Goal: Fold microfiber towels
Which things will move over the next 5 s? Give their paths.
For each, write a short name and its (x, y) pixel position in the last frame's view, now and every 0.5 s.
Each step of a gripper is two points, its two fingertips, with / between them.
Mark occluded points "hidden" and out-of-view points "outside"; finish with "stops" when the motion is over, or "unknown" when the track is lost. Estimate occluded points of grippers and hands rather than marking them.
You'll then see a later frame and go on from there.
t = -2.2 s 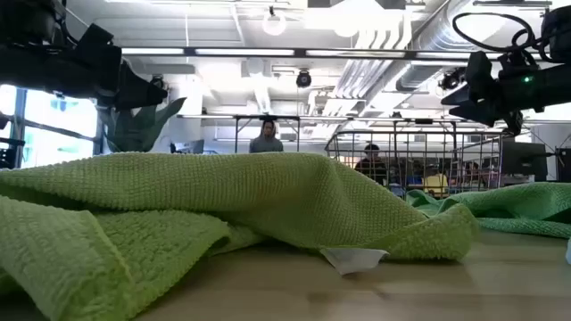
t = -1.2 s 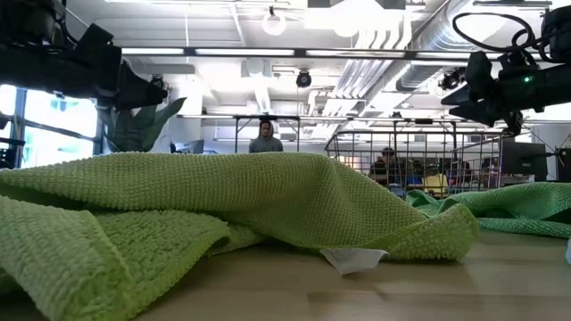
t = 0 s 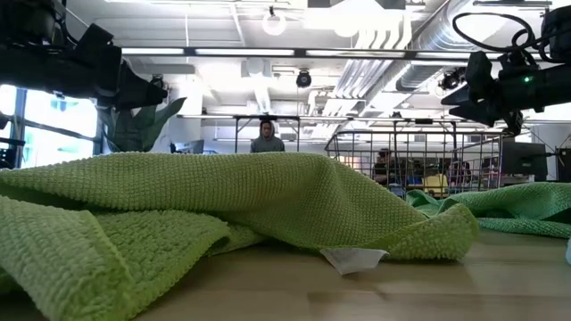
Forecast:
robot's left gripper: (162, 92)/(167, 87) (162, 92)/(167, 87) (162, 92)/(167, 87) (162, 92)/(167, 87) (162, 91)/(167, 84) (167, 86)/(168, 75) (168, 38)/(161, 22) (194, 19)/(189, 0) (227, 41)/(218, 17) (216, 147)/(207, 141) (155, 212)/(152, 217)

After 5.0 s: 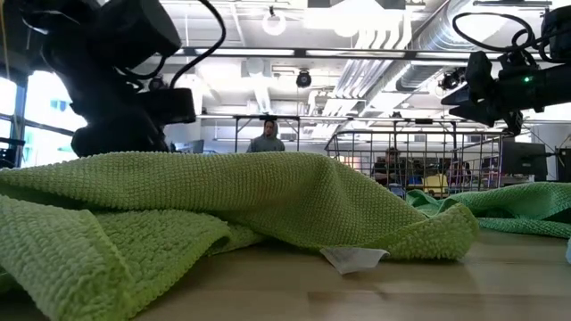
lime green towel: (214, 218) (214, 218) (214, 218) (214, 218) (206, 219) (164, 220) (115, 208) (76, 199) stops
robot's left gripper: (155, 212)/(152, 217) (65, 180)/(67, 189) (131, 134)/(135, 136) (213, 62)/(193, 35) (226, 178)/(203, 166) (133, 238)/(104, 245) outside (26, 141)/(3, 143) (166, 99)/(168, 101) (204, 112)/(215, 118) (209, 173)/(217, 184)
robot's right gripper: (442, 103)/(449, 111) (442, 103)/(449, 111) (442, 103)/(449, 111) (442, 103)/(449, 111) (442, 103)/(449, 111) (442, 103)/(449, 111) (442, 103)/(449, 111) (442, 103)/(449, 111) (442, 103)/(449, 111) (442, 103)/(449, 111) (436, 73)/(437, 85)

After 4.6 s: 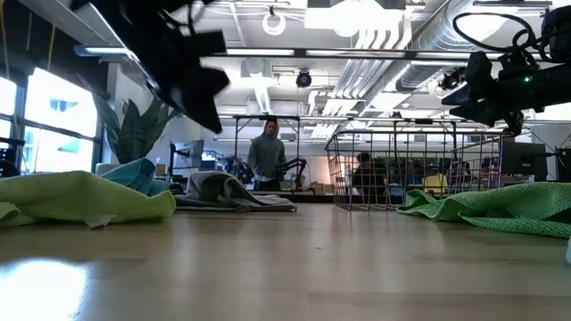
dark green towel: (504, 209) (504, 209) (504, 209) (504, 209) (504, 209) (504, 210) (511, 209) (518, 207) stops
gray towel: (227, 194) (227, 197) (215, 194) stops
robot's left gripper: (210, 125)/(221, 132) (202, 178)/(211, 190) (192, 176)/(200, 188) (237, 144)/(247, 155) (264, 139)/(272, 149) (240, 139)/(242, 151) (219, 134)/(216, 147) (219, 132)/(217, 146) (201, 133)/(195, 147) (178, 136)/(166, 150) (137, 142)/(116, 156)
robot's right gripper: (442, 103)/(449, 111) (439, 50)/(437, 64) (463, 2)/(450, 20) (429, 15)/(424, 31) (413, 78)/(410, 99) (514, 163)/(511, 180) outside outside outside outside outside

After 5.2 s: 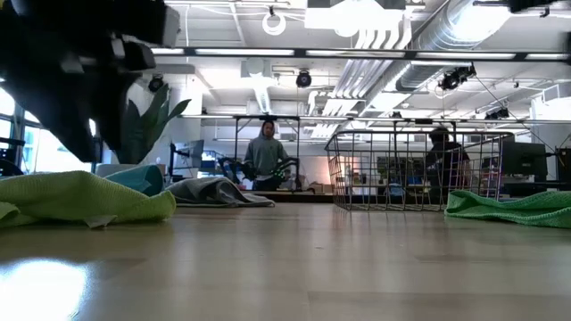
lime green towel: (76, 199) (76, 199) (76, 199) (76, 199) (76, 199) (76, 199) (79, 196) (96, 180) (248, 144) (269, 136) (295, 138)
robot's left gripper: (108, 133)/(81, 142) (36, 66)/(3, 66) (13, 47)/outside (15, 48)/outside outside (8, 37)/outside (13, 37)/outside (51, 31)/(31, 32) outside outside (228, 16)/(242, 20)
robot's right gripper: (533, 103)/(530, 116) (298, 136)/(300, 132) (189, 127)/(192, 127) (166, 186)/(169, 181) (162, 200)/(165, 194) (160, 198)/(161, 195) (164, 204)/(165, 203) (214, 107)/(214, 107) outside outside outside

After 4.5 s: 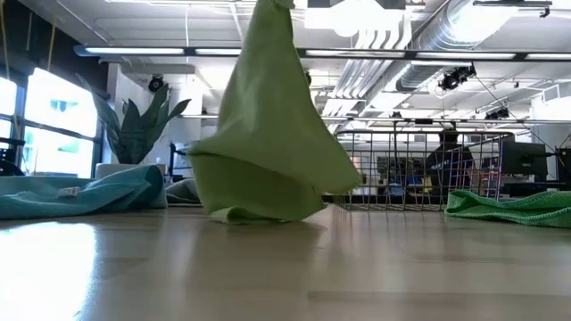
lime green towel: (269, 136) (295, 138) (321, 141) (335, 142) (341, 140) (346, 140) (343, 145) (341, 139) (329, 136) stops
robot's left gripper: outside (228, 16)/(242, 20) (275, 79)/(274, 82) (328, 12)/(349, 14) (324, 29)/(348, 35) (297, 38)/(319, 49) (322, 45)/(346, 49) (297, 55)/(318, 65) (263, 84)/(283, 94) (250, 120)/(266, 132) (257, 115)/(273, 125)
robot's right gripper: outside outside (329, 13)/(329, 13) (348, 20)/(348, 20) (349, 4)/(349, 4) (349, 5)/(349, 5) outside (347, 2)/(347, 2) (347, 2)/(347, 2) (346, 3)/(346, 3) (345, 7)/(345, 7)

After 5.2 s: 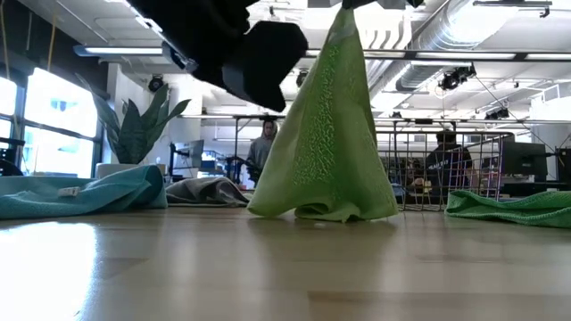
lime green towel: (327, 137) (327, 135) (324, 134) (322, 135) (324, 137) (320, 139) (314, 131) (282, 108) (244, 98) (235, 101) (234, 107)
robot's left gripper: (260, 89)/(281, 99) (275, 108)/(302, 118) (286, 110)/(314, 117) (288, 117)/(308, 131) (251, 172)/(260, 179) (242, 178)/(242, 179) (231, 115)/(231, 115) outside outside outside outside
robot's right gripper: (344, 7)/(344, 7) (340, 2)/(340, 2) (338, 5)/(338, 5) (343, 12)/(343, 12) (343, 10)/(343, 10) (344, 11)/(344, 11) outside outside outside outside outside

